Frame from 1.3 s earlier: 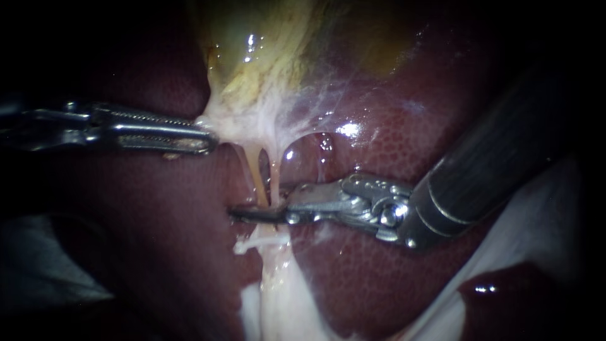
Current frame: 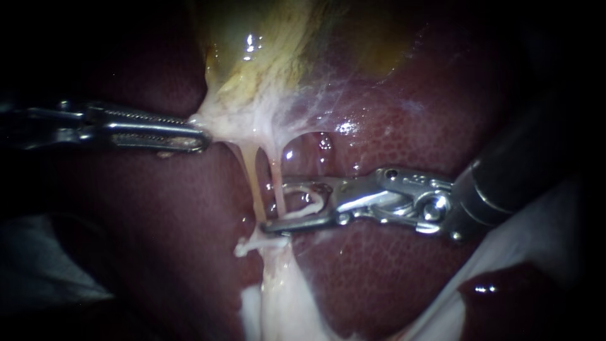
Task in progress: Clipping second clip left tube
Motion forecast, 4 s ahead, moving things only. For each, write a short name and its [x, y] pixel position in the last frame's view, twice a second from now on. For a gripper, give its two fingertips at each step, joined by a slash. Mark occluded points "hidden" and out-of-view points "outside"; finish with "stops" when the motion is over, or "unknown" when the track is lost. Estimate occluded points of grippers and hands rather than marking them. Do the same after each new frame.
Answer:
white surgical clip: [298, 204] [319, 215] [318, 226] [307, 227] [297, 222] [277, 219] [253, 221] [246, 234] [246, 240]
right gripper: [272, 184]/[262, 227] [290, 196]/[286, 244] [284, 209]/[288, 258] [274, 211]/[278, 260] [265, 206]/[267, 254] [248, 203]/[246, 249] [224, 204]/[219, 250] [213, 215]/[210, 263] [211, 226]/[210, 261]

